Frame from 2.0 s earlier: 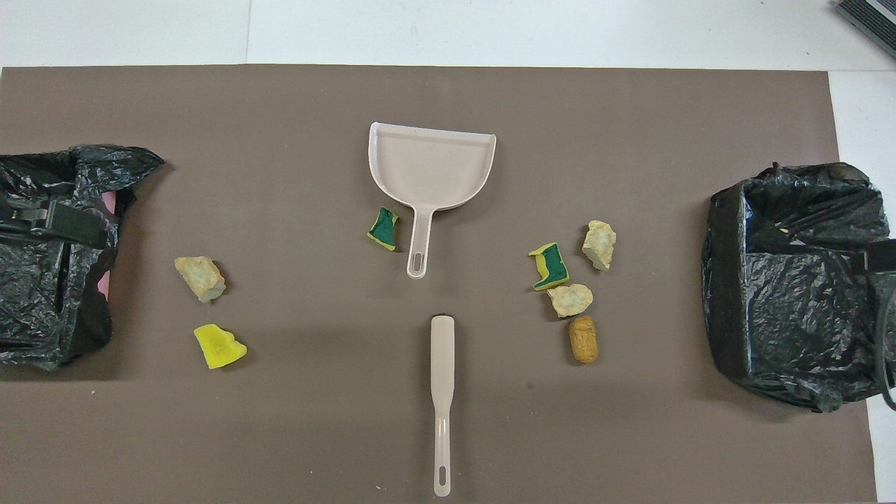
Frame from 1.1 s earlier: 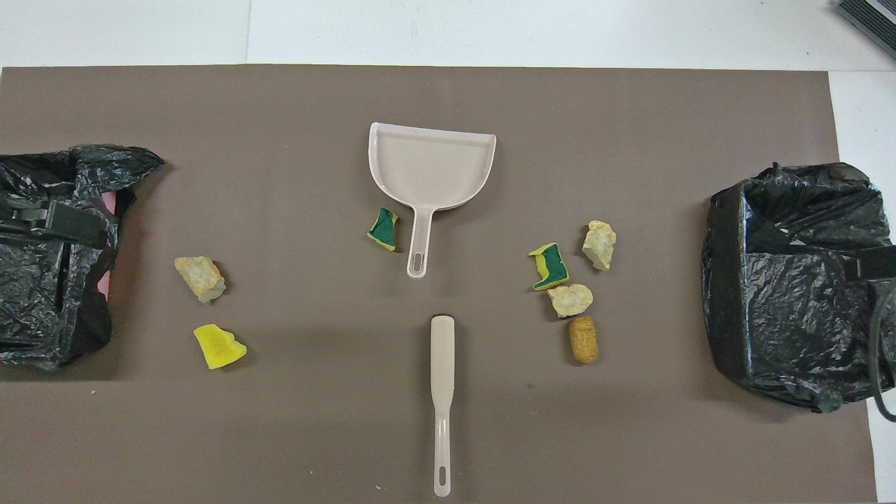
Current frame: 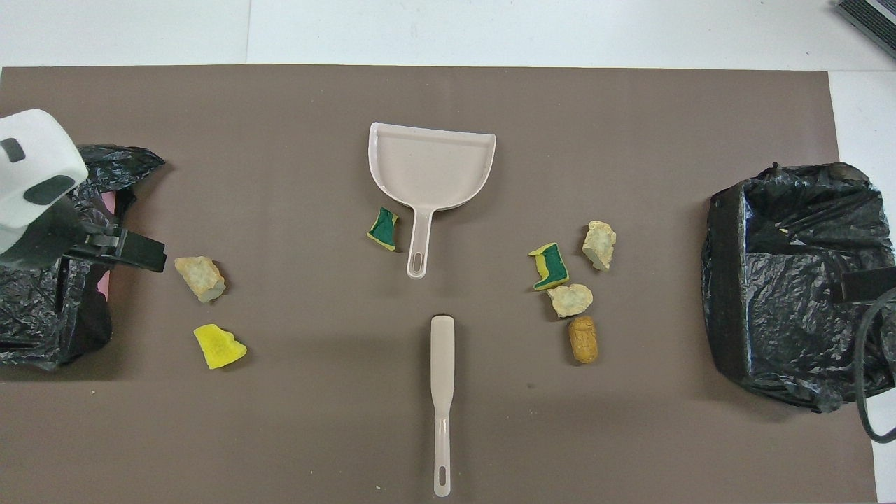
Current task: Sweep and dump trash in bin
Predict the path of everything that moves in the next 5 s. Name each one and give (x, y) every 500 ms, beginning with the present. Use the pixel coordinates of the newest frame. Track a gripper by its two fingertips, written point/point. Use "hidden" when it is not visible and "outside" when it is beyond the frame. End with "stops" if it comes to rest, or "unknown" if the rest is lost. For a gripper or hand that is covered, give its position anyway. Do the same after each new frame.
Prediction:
beige hand brush: (442, 403) (442, 403) (442, 403) (442, 403) (442, 403) (440, 405) (406, 403) (311, 385) (212, 378) (193, 407) (243, 353)
yellow sponge piece: (218, 346) (218, 346) (218, 346) (218, 346) (218, 346) (218, 346) (218, 346) (218, 346) hidden (222, 345) (252, 303)
robot's left gripper: (156, 261)/(82, 252) (254, 305)/(188, 288) (369, 370)/(309, 353) (455, 429)/(402, 412) (472, 442)/(421, 428) (456, 435)/(432, 431) (409, 437)/(393, 436) (322, 414)/(305, 418) (243, 401)/(228, 412) (234, 418)/(222, 432) (272, 370)/(260, 381)
robot's right gripper: outside/(838, 291) outside/(837, 294) outside/(836, 295) outside/(837, 296) outside/(837, 297) outside/(837, 297) outside/(837, 298) (851, 280)/(769, 278) (626, 231)/(562, 222) (524, 236)/(468, 229) (467, 243)/(415, 236)

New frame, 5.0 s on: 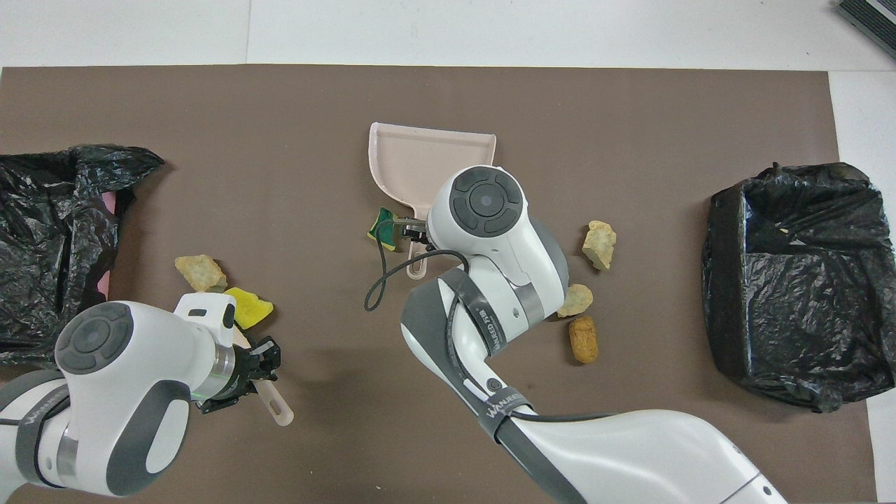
beige dustpan: (431, 185) (431, 185) (431, 185) (435, 187) (490, 164) (506, 216) (459, 258) (431, 258) (430, 256) (429, 256) (461, 220)
beige hand brush: (241, 358) (260, 303) (201, 279) (166, 296) (199, 303) (239, 296) (270, 301) (320, 298) (382, 318) (349, 299) (329, 326)
yellow sponge piece: (248, 308) (285, 258) (281, 266) (281, 266) (283, 266) (290, 268) (309, 273) (354, 282) (419, 291) (429, 293) (455, 261)
pale bread chunk: (202, 274) (218, 253) (218, 253) (217, 255) (238, 252) (269, 246) (302, 245) (354, 244) (423, 262) (430, 263) (460, 226)
small green-yellow sponge piece: (384, 228) (384, 228) (384, 228) (384, 228) (384, 228) (384, 228) (383, 227) (381, 218) (401, 217) (405, 216) (440, 176)
robot's left gripper: (269, 375)/(257, 386) (288, 328)/(274, 335) (223, 309)/(207, 314) (169, 327)/(153, 331) (204, 334)/(189, 337) (252, 326)/(238, 329) (281, 330)/(267, 332) (328, 328)/(313, 328) (393, 353)/(379, 351) (363, 330)/(348, 329) (336, 347)/(320, 350)
robot's right gripper: (469, 243)/(417, 236) (455, 238)/(403, 232) (447, 245)/(396, 243) (441, 247)/(424, 247) (535, 214)/(518, 223) (596, 239)/(590, 257) (532, 257)/(530, 274) (505, 260)/(503, 277) (503, 261)/(500, 278) (502, 262)/(499, 279) (528, 239)/(522, 256)

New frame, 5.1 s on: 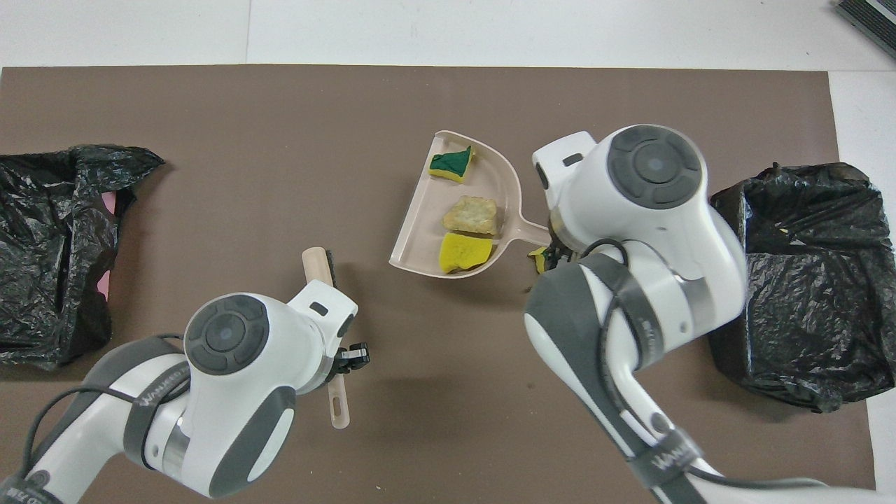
beige dustpan: (470, 209) (662, 206) (837, 253) (895, 309) (895, 314) (893, 300) (895, 286) (895, 273) (872, 253) (789, 235) (656, 199)
beige hand brush: (328, 336) (373, 397) (409, 431) (418, 438) stops
yellow sponge piece: (463, 252) (640, 253) (809, 295) (856, 346) (843, 351) (837, 339) (837, 326) (832, 321) (840, 312) stops
pale bread chunk: (470, 216) (653, 218) (822, 259) (859, 309) (820, 319) (788, 314) stops
small green-yellow sponge piece: (451, 164) (632, 157) (798, 201) (844, 257) (829, 268) (812, 263) (787, 269) (789, 268) (790, 267) hidden (790, 267)
robot's left gripper: (343, 362)/(328, 366) (396, 430)/(381, 433) (416, 460)/(397, 464) (411, 398)/(360, 420) (366, 318)/(314, 337) (291, 266)/(234, 271) (187, 246)/(121, 244) (152, 238)/(81, 236) stops
robot's right gripper: (555, 232)/(549, 250) (769, 240)/(759, 261) outside outside outside outside outside outside outside outside (743, 249)/(726, 268)

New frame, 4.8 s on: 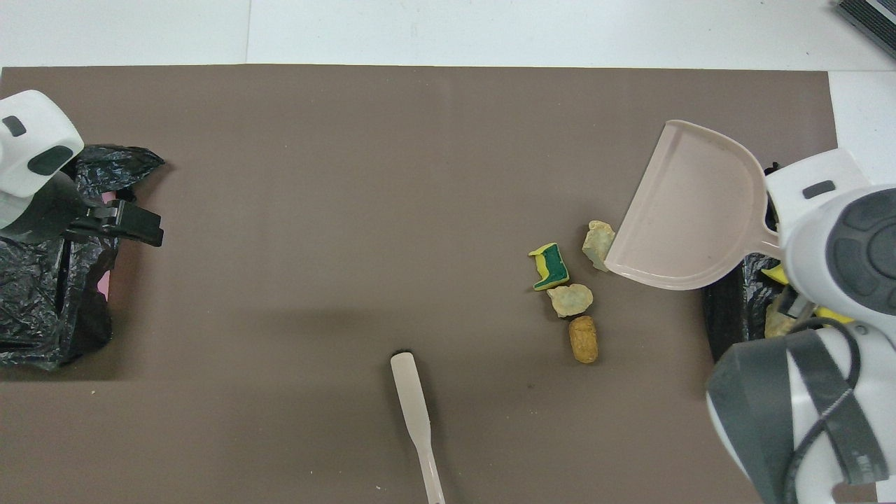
beige dustpan: (711, 211) (576, 180) (467, 172) (424, 159) (411, 163) stops
robot's left gripper: (154, 236)/(84, 234) (154, 236)/(84, 234) (154, 236)/(84, 234) (154, 236)/(84, 234) (160, 236)/(90, 234) (179, 202)/(109, 199) (274, 179)/(211, 177) (377, 189)/(322, 189) (419, 203)/(365, 203) (426, 212)/(377, 211) (411, 210)/(394, 210)
robot's right gripper: (821, 244)/(809, 267) (629, 252)/(609, 263) (478, 234)/(459, 235) (420, 218)/(402, 217) (415, 232)/(397, 230) (448, 245)/(392, 242) (464, 373)/(401, 378) (465, 470)/(408, 484) (453, 474)/(401, 489) (451, 476)/(406, 489) (438, 481)/(424, 485)

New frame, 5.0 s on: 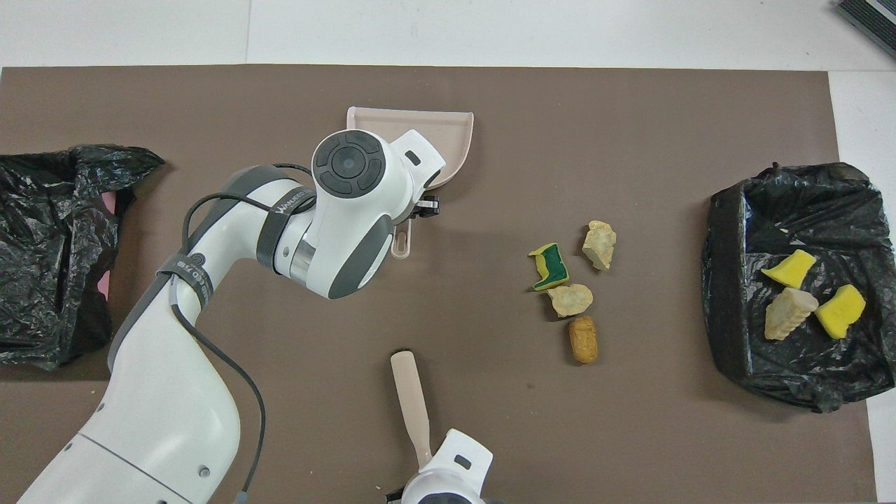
beige dustpan: (409, 169) (409, 169) (410, 169) (410, 170) (404, 179) (399, 199) (415, 271) (424, 301) (432, 307) (441, 315) (452, 324)
beige hand brush: (420, 437) (444, 419) (519, 372) (594, 324) (624, 310) (634, 302) (615, 308) (630, 320) (579, 333) (507, 340) (564, 330)
green-yellow sponge piece: (549, 266) (549, 266) (549, 266) (549, 266) (549, 266) (546, 267) (520, 275) (510, 279) (488, 281) (439, 289) (451, 299)
pale bread chunk: (599, 244) (599, 244) (599, 244) (599, 244) (598, 246) (587, 254) (553, 269) (543, 273) (520, 275) (471, 284) (486, 291)
pale bread piece with orange stripes: (570, 300) (570, 300) (570, 300) (570, 300) (570, 300) (570, 300) (552, 309) (543, 314) (522, 321) (480, 341) (485, 330)
orange-brown nugget: (584, 339) (584, 339) (584, 339) (584, 339) (584, 339) (584, 339) (582, 341) (581, 342) hidden hidden (563, 353)
robot's left gripper: (411, 210)/(394, 210) (411, 211)/(392, 210) (411, 216)/(391, 214) (409, 222)/(390, 220) (395, 220)/(378, 216) (347, 252)/(332, 241) (344, 311)/(336, 294) (353, 332)/(348, 314) (360, 333)/(355, 316) (377, 340)/(374, 322) (382, 340)/(381, 322)
robot's right gripper: (438, 482)/(424, 486) (460, 468)/(445, 472) (542, 418)/(526, 421) (611, 365)/(596, 368) (682, 336)/(667, 341) (658, 337)/(644, 341) (596, 357)/(581, 359) (666, 360)/(650, 360) (599, 378)/(584, 379) (517, 387)/(503, 389) (571, 377)/(556, 379)

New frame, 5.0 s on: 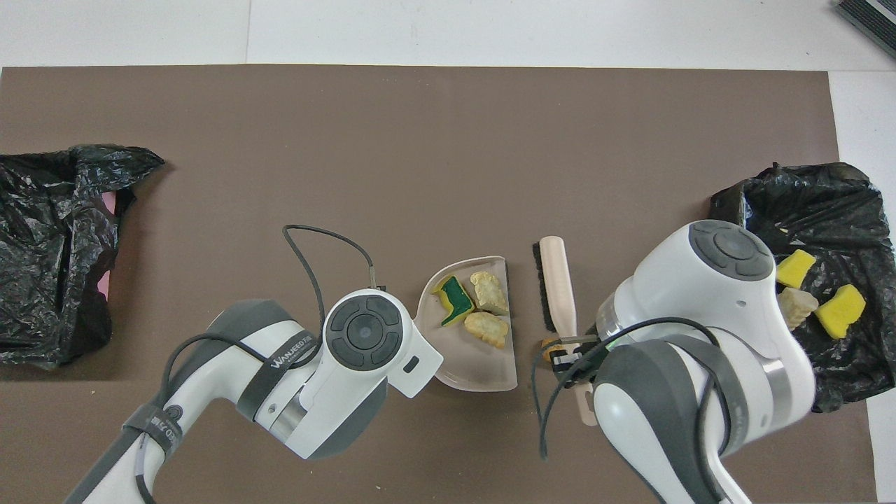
beige dustpan: (452, 325) (448, 330) (455, 340) (453, 336) (445, 309) (435, 283) (365, 232) (252, 202) (115, 218) (12, 254) hidden
beige hand brush: (567, 329) (629, 383) (582, 378) (511, 374) (534, 357) (549, 357) (496, 384) (464, 397) (458, 393) stops
green-yellow sponge piece: (452, 300) (450, 303) (455, 313) (446, 311) (438, 294) (421, 270) (351, 220) (243, 190) (111, 202) hidden hidden
pale bread chunk: (487, 291) (485, 297) (489, 306) (474, 303) (465, 283) (449, 255) (381, 204) (278, 173) (150, 186) (21, 223) (12, 222)
pale bread piece with orange stripes: (486, 329) (483, 337) (486, 354) (458, 355) (454, 350) (444, 324) (375, 279) (269, 256) (137, 273) (16, 307) (5, 306)
orange-brown nugget: (563, 353) (561, 353) (538, 349) (476, 334) (481, 326) (459, 291) (390, 242) (287, 216) (154, 232) (26, 270) (25, 274)
robot's left gripper: (382, 340)/(381, 322) (381, 342)/(380, 324) (385, 354)/(384, 336) (388, 352)/(387, 334) (374, 332)/(372, 315) (360, 309)/(357, 292) (278, 253)/(276, 235) (147, 225)/(146, 204) (8, 238)/(9, 216) outside outside
robot's right gripper: (582, 379)/(566, 380) (659, 445)/(642, 448) (597, 427)/(583, 428) (513, 422)/(499, 423) (550, 404)/(535, 407) (573, 404)/(557, 408) (503, 438)/(487, 438) (469, 448)/(454, 448) (464, 435)/(446, 435) (506, 367)/(453, 363) (589, 281)/(531, 274)

